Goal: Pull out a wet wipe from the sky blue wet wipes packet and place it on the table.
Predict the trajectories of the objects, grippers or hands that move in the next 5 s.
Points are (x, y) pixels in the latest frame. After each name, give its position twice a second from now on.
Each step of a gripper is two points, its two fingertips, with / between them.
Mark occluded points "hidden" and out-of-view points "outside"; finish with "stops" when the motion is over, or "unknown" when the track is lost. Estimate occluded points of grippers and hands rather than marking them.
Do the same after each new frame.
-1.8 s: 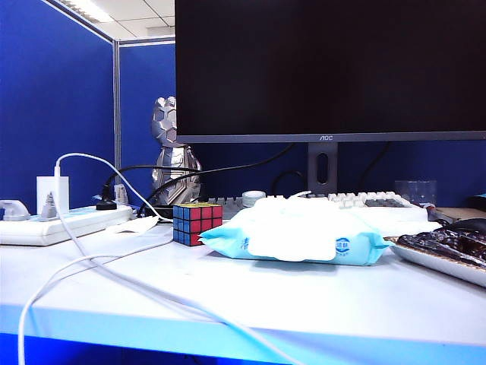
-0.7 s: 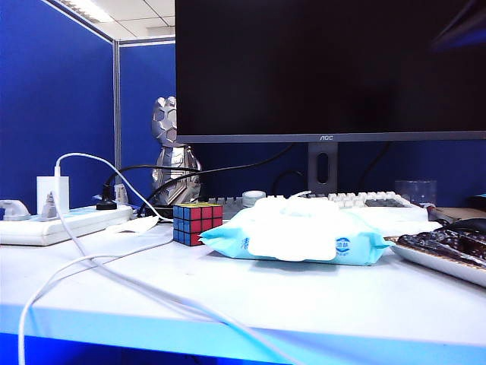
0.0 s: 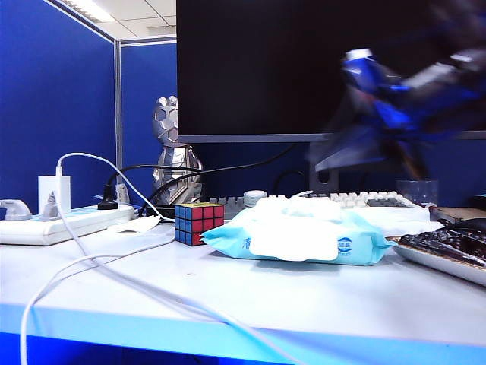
white wet wipe: (299, 207) (299, 207) (299, 208) (299, 210) (300, 214) (291, 176) (304, 130) (330, 129) (343, 145) (354, 173) (370, 215)
robot's right gripper: (320, 160)/(325, 167) (292, 172)/(322, 178) (289, 209)/(318, 212) (290, 206)/(306, 207) (300, 218)/(302, 218) (279, 148)/(282, 149) (298, 88)/(300, 88) (327, 68)/(329, 69) (354, 98)/(356, 99) (356, 86)/(358, 89) (368, 157)/(371, 159)

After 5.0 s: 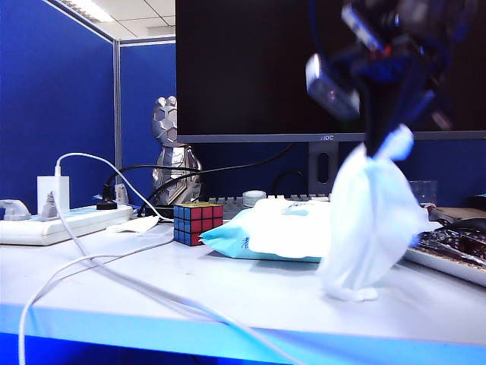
white wet wipe: (371, 218) (412, 288) (428, 314) stops
robot's right gripper: (371, 162)/(373, 164) (364, 170)/(393, 195) (336, 173)/(338, 174) (300, 85)/(302, 86) (318, 78)/(341, 101) (329, 103)/(343, 116) outside outside outside (425, 62)/(438, 73) (427, 169)/(459, 190)

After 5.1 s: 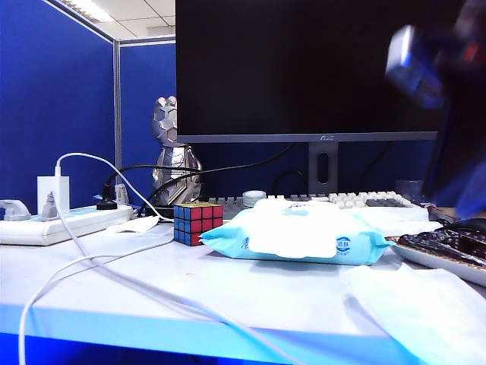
white wet wipe: (428, 314) (428, 314) (427, 315) (427, 316) (417, 307) (405, 288) (406, 292) stops
robot's right gripper: (428, 196)/(461, 215) (414, 224)/(447, 239) (413, 254)/(448, 266) (421, 273)/(450, 281) (411, 265)/(415, 266) (392, 239)/(396, 240) (361, 204)/(388, 210) (338, 73)/(342, 75) outside outside outside

